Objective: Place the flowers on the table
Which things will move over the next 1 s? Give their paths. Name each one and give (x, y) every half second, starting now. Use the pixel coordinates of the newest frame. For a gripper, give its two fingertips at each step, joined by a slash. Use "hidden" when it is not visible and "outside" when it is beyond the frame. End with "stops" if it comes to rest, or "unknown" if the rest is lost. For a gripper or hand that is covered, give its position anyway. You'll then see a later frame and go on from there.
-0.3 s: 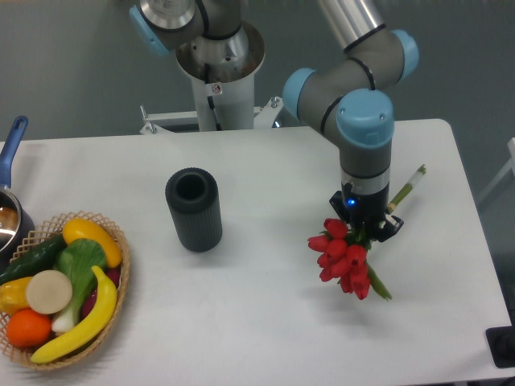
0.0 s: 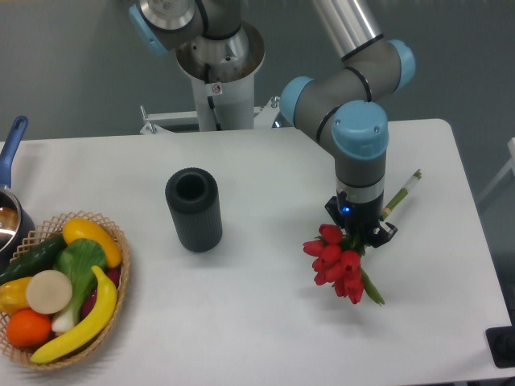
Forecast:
red tulip bouquet: (350, 253) (337, 268) (329, 279)
robot gripper: (351, 239)/(368, 247) (336, 250)/(356, 260) (323, 244)/(366, 265)

